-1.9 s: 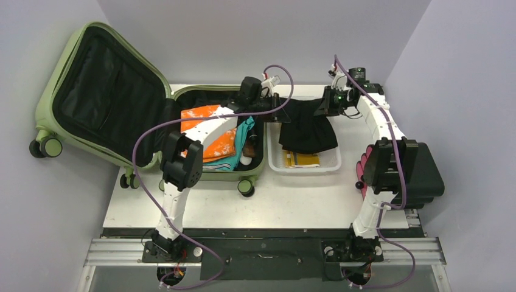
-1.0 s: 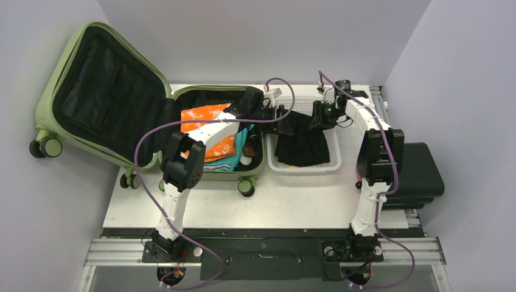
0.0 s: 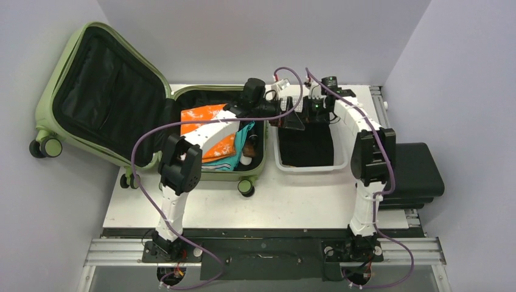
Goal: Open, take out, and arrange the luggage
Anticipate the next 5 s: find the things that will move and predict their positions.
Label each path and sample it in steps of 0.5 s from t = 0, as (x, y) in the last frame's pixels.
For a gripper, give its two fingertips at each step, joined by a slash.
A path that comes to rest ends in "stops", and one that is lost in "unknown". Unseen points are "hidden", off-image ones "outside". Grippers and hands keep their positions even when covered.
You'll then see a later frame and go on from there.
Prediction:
left gripper: (305, 129)/(295, 111) (312, 153)/(306, 135) (313, 157)/(309, 139) (309, 147)/(302, 128) (310, 131)/(300, 113) (314, 133)/(305, 116) (306, 129)/(296, 111) (284, 107)/(271, 90) (261, 86)/(246, 68) (231, 101)/(219, 83) (199, 128)/(192, 111)
right gripper: (304, 123)/(304, 107) (309, 126)/(308, 114) (307, 123)/(306, 111) (306, 119)/(305, 108) (313, 122)/(311, 113) (316, 130)/(315, 122) (316, 121)/(314, 111) (311, 111)/(309, 96) (307, 101)/(304, 82) (272, 111)/(274, 92) (226, 128)/(236, 110)

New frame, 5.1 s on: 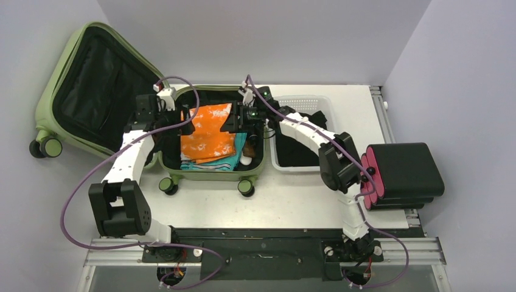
orange and white garment: (209, 132) (209, 132) (209, 132) (209, 132) (209, 132) (208, 132) (208, 131) (208, 131) (208, 129) (224, 116) (248, 99)
left gripper: (194, 131)/(189, 115) (201, 140)/(197, 122) (204, 144)/(200, 126) (204, 144)/(200, 127) (204, 144)/(200, 127) (204, 144)/(200, 127) (205, 144)/(200, 127) (205, 144)/(200, 127) (202, 140)/(196, 123) (198, 129)/(190, 114) (221, 120)/(202, 108)
right gripper: (220, 131)/(231, 113) (228, 136)/(237, 119) (226, 135)/(236, 118) (223, 134)/(235, 117) (221, 132)/(235, 115) (219, 131)/(233, 115) (217, 130)/(230, 116) (215, 131)/(224, 122) (215, 127)/(218, 123) (227, 115)/(228, 111) (249, 99)/(251, 95)

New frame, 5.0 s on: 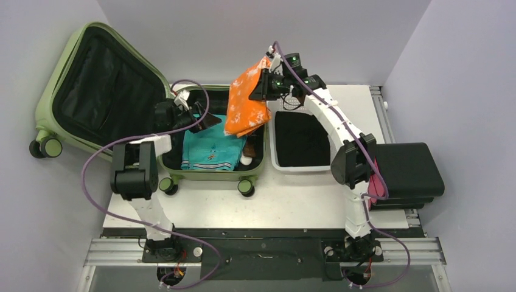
orange and white garment: (248, 99) (268, 102) (280, 102) (279, 101) (278, 100) (281, 98) (289, 107) (298, 116) (305, 124) (305, 127) (305, 129)
left gripper: (221, 120)/(202, 108) (239, 115)/(220, 104) (254, 109)/(236, 98) (262, 105)/(247, 96) (263, 107)/(259, 103) (267, 100)/(264, 96) (277, 108)/(274, 105) (287, 117)/(284, 114) (295, 125)/(293, 121) (295, 127)/(292, 123) (294, 129)/(292, 126)
right gripper: (249, 99)/(251, 95) (273, 103)/(275, 99) (290, 102)/(292, 98) (288, 102)/(291, 98) (288, 102)/(290, 98) (292, 102)/(295, 98) (300, 111)/(302, 107) (308, 120)/(310, 116) (314, 129)/(316, 125) (314, 131)/(315, 127) (313, 134)/(315, 130)

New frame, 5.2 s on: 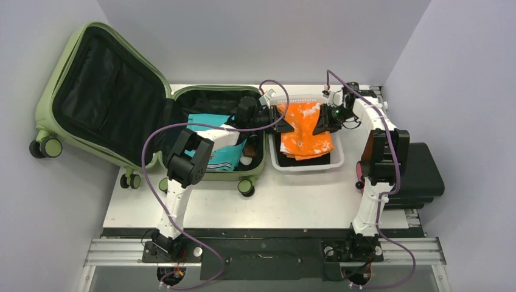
left gripper: (294, 130)/(292, 127) (298, 130)/(288, 114) (284, 112)/(269, 94) (264, 97)/(247, 80) (237, 97)/(220, 80) (203, 108)/(189, 91) (192, 118)/(182, 102) (191, 122)/(182, 105) (192, 123)/(183, 107) (192, 128)/(185, 111) (199, 127)/(193, 111)
right gripper: (313, 135)/(314, 131) (308, 133)/(312, 117) (309, 128)/(311, 107) (310, 121)/(312, 100) (306, 120)/(308, 100) (298, 128)/(297, 109) (290, 130)/(289, 112) (287, 127)/(285, 110) (280, 119)/(277, 103) (277, 104)/(276, 91) (248, 114)/(253, 99)

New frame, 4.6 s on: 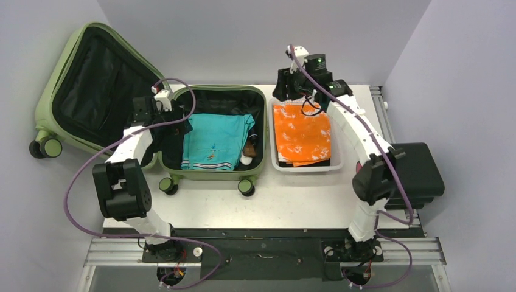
left gripper: (192, 129)/(185, 112) (201, 127)/(196, 111) (206, 134)/(205, 117) (206, 134)/(204, 117) (206, 134)/(203, 118) (207, 134)/(203, 118) (209, 132)/(201, 117) (209, 131)/(200, 117) (203, 131)/(195, 119) (198, 131)/(190, 121) (194, 131)/(187, 123)
right gripper: (277, 100)/(276, 88) (238, 118)/(245, 102) (227, 128)/(235, 111) (230, 130)/(236, 113) (232, 133)/(238, 116) (234, 134)/(240, 117) (238, 136)/(243, 119) (242, 135)/(247, 118) (240, 137)/(246, 120) (238, 140)/(244, 123) (236, 139)/(242, 124)

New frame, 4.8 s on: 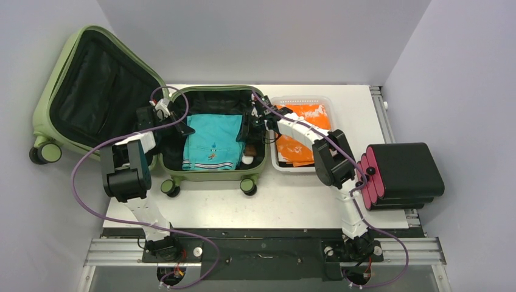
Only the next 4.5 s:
teal striped garment: (214, 142) (214, 142) (214, 141) (214, 141) (214, 141) (214, 134) (224, 120) (242, 118) (250, 116) (258, 114)
left gripper: (194, 131)/(186, 123) (195, 130)/(188, 123) (195, 128)/(190, 124) (198, 130)/(194, 127) (202, 135)/(200, 131) (203, 124)/(200, 121) (209, 111)/(205, 108) (227, 119)/(225, 116) (234, 110)/(231, 107) (238, 110)/(234, 106)
right gripper: (237, 141)/(243, 124) (235, 136)/(240, 123) (232, 131)/(238, 122) (231, 131)/(236, 125) (231, 134)/(234, 130) (232, 124)/(234, 120) (238, 109)/(241, 105) (252, 105)/(254, 101) (265, 104)/(268, 100) (275, 104)/(278, 100)

